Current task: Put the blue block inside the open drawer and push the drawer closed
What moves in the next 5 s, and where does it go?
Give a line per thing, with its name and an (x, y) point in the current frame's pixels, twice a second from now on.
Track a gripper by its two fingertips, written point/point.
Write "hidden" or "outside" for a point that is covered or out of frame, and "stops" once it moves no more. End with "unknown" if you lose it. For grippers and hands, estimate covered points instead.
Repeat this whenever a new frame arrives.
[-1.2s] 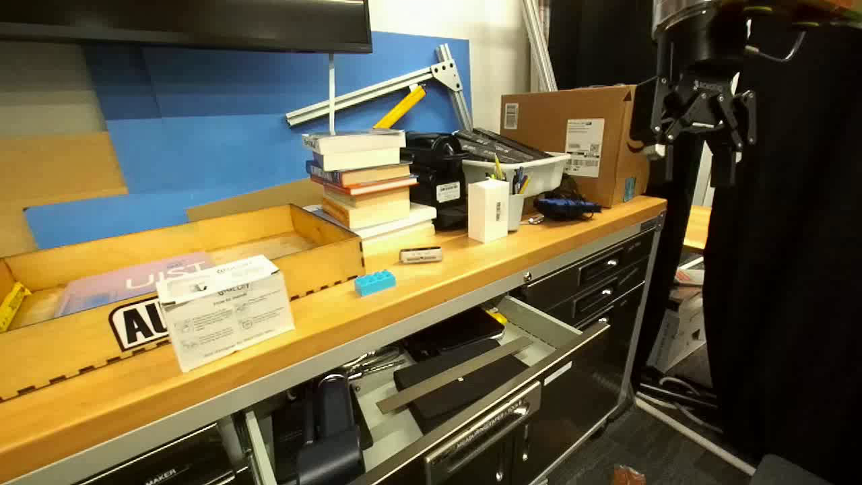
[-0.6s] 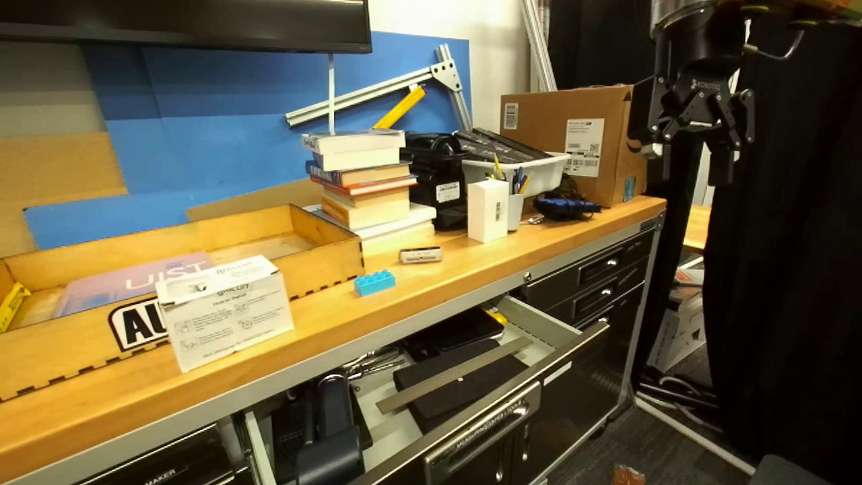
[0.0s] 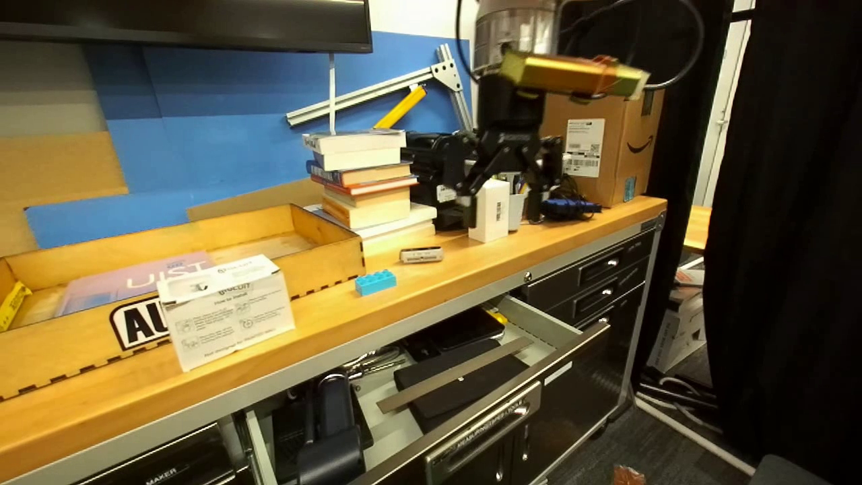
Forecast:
blue toy block: (374, 282) (374, 282) (374, 282) (383, 283) (389, 284) (401, 285) (437, 294) (469, 334) (468, 373) stops
gripper: (531, 221)/(473, 228) (432, 282)/(377, 296) (397, 276)/(347, 288) (396, 269)/(349, 281) (404, 275)/(357, 287) (407, 278)/(382, 285) (446, 282)/(427, 289) (488, 331)/(469, 338) (485, 360)/(448, 368) (559, 350)/(502, 373) (598, 388)/(540, 419)

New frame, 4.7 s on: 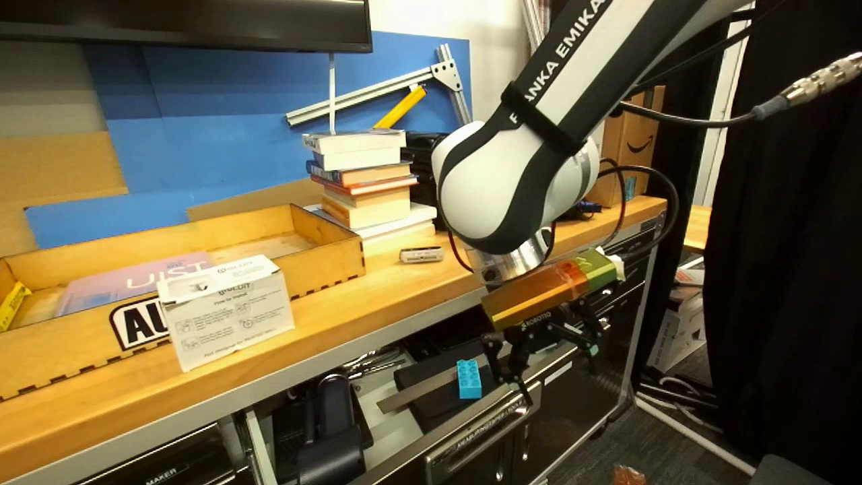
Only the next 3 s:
black drawer with silver handle: (431, 396) (426, 394) (406, 386) (384, 378) stops
gripper: (588, 370)/(530, 398) (575, 395)/(518, 423) (507, 385)/(453, 406) (450, 365)/(400, 385) (436, 360)/(387, 379) (467, 327)/(410, 346) (509, 273)/(441, 296)

